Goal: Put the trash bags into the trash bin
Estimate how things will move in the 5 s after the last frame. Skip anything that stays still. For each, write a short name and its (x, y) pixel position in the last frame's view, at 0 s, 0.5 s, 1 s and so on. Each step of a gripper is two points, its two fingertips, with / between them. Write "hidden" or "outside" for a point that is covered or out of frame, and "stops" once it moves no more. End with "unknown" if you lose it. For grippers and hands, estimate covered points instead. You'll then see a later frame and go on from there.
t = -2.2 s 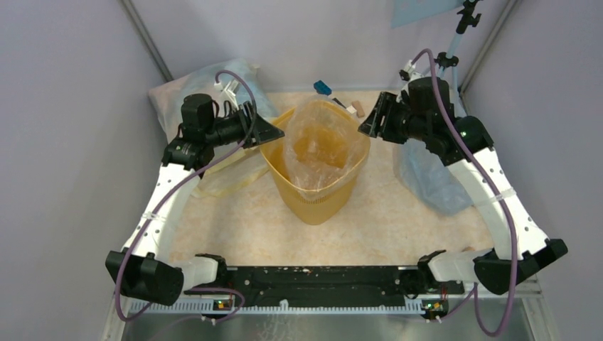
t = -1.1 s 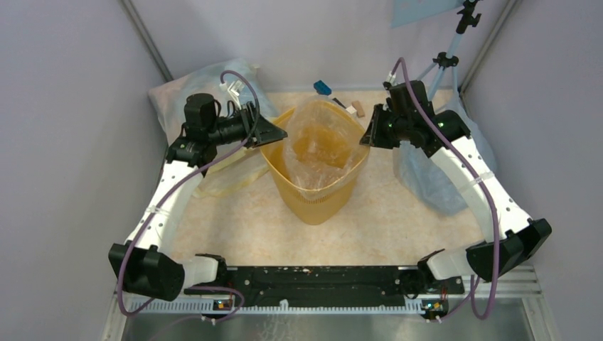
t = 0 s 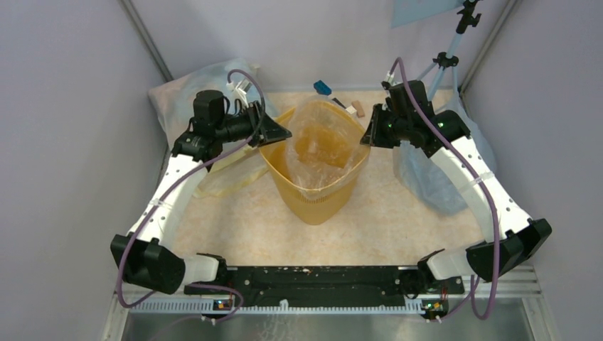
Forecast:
robot's left gripper: (288, 136)/(291, 134) (291, 139)/(291, 139) (286, 132)/(286, 132) (270, 130)/(270, 130) (283, 136)/(288, 132) (289, 134)/(290, 134) (277, 129)/(277, 129) (271, 131)/(271, 131) (273, 146)/(273, 146) (273, 152)/(273, 152) (275, 158)/(275, 158)
robot's right gripper: (363, 141)/(365, 141) (365, 140)/(367, 140) (368, 139)/(370, 139) (370, 139)/(372, 139) (370, 139)/(371, 139) (369, 139)/(371, 139) (373, 139)/(374, 139) (373, 139)/(375, 139) (374, 137)/(375, 137) (369, 135)/(375, 135) (356, 131)/(378, 130)

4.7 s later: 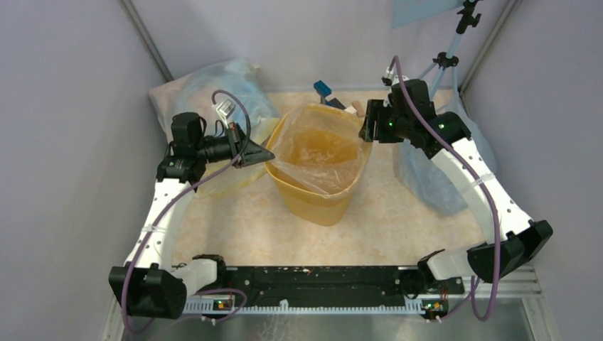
yellow trash bin: (318, 164) (315, 161) (313, 158) (310, 157) (311, 154) stops
clear plastic trash bag: (319, 149) (317, 145) (314, 141) (311, 139) (311, 136) (312, 135) stops
robot's left gripper: (274, 156)/(274, 156) (275, 158)/(275, 158) (275, 158)/(275, 158) (274, 160)/(274, 160) (284, 162)/(284, 162) (269, 142)/(272, 137) (250, 127)/(254, 119) (253, 113)/(254, 107) (263, 114)/(264, 108) (271, 113)/(271, 111) (271, 116)/(271, 116)
robot's right gripper: (362, 133)/(378, 133) (352, 128)/(375, 128) (342, 141)/(362, 147) (344, 152)/(353, 157) (351, 135)/(355, 136) (345, 132)/(364, 136) (353, 137)/(371, 144) (364, 149)/(372, 158) (362, 143)/(368, 153) (358, 144)/(364, 153) (355, 146)/(363, 159)

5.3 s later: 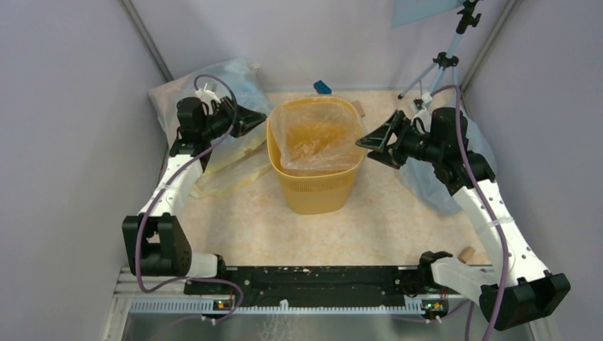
robot's left gripper: (265, 117)/(266, 115) (259, 117)/(264, 109) (261, 115)/(266, 105) (272, 119)/(276, 110) (273, 118)/(277, 112) (267, 119)/(270, 112) (268, 120)/(271, 113) (268, 120)/(271, 113) (266, 117)/(271, 108) (270, 113)/(273, 105) (273, 102)/(273, 102)
robot's right gripper: (358, 142)/(368, 153) (367, 151)/(372, 159) (367, 155)/(369, 160) (363, 151)/(364, 157) stops

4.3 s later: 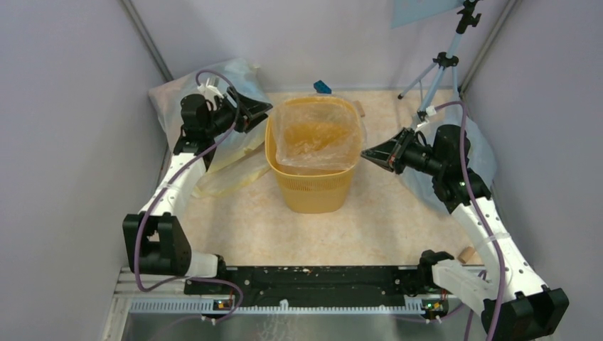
robot's left gripper: (267, 114)/(271, 105) (272, 109)/(274, 104) (272, 105)/(274, 101) (273, 108)/(275, 107) (273, 104)/(273, 104) (267, 120)/(267, 120) stops
robot's right gripper: (362, 153)/(362, 153) (361, 152)/(361, 152) (361, 153)/(361, 153) (361, 153)/(361, 153) (361, 153)/(361, 153) (359, 165)/(359, 165) (359, 166)/(359, 166) (364, 161)/(366, 163) (350, 153)/(357, 150) (310, 163)/(319, 151) (305, 169)/(313, 155)

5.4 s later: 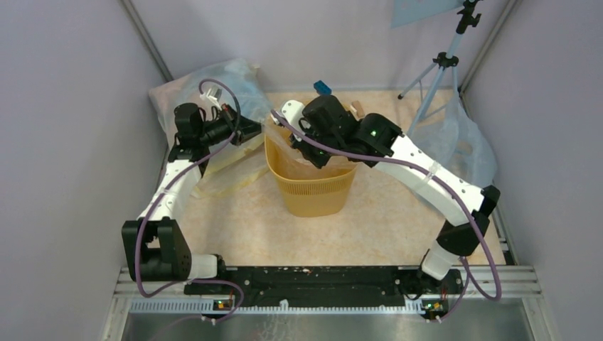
robot's left gripper: (267, 126)/(267, 126) (267, 129)/(267, 129) (268, 136)/(268, 136) (269, 137)/(269, 137) (269, 137)/(269, 137) (268, 137)/(268, 137) (269, 139)/(269, 139) (269, 141)/(269, 141) (268, 139)/(268, 139) (273, 143)/(273, 143) (275, 143)/(275, 143)
robot's right gripper: (305, 156)/(305, 156) (301, 169)/(302, 168) (311, 172)/(324, 160) (359, 144)/(373, 145) (359, 148)/(365, 155) (362, 150)/(362, 150) (362, 154)/(362, 154) (365, 154)/(365, 154) (367, 157)/(367, 157) (358, 174)/(358, 174) (375, 164)/(381, 167)

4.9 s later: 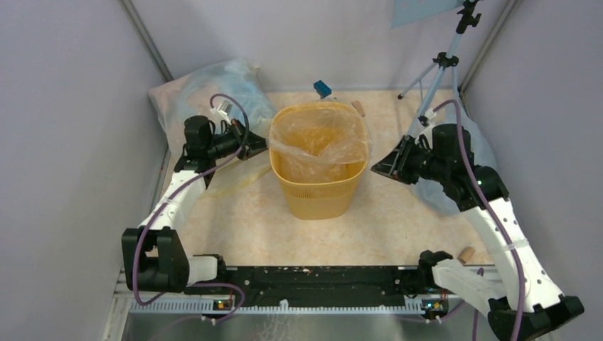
clear plastic trash bag: (318, 142) (318, 142) (318, 142) (318, 142) (319, 142) (321, 141) (323, 142) (324, 143) (325, 143) (327, 142) (334, 135)
robot's left gripper: (275, 143)/(275, 143) (275, 141)/(275, 141) (274, 141)/(274, 141) (275, 141)/(275, 141) (276, 141)/(276, 141) (276, 138)/(276, 138) (277, 138)/(277, 138) (280, 141)/(280, 141) (283, 142)/(283, 142) (286, 142)/(286, 142) (295, 131)/(295, 131)
robot's right gripper: (374, 167)/(378, 169) (367, 149)/(376, 154) (368, 150)/(370, 151) (369, 153)/(369, 153) (368, 153)/(368, 153) (371, 145)/(371, 145) (375, 161)/(375, 161) (368, 169)/(368, 169) stops

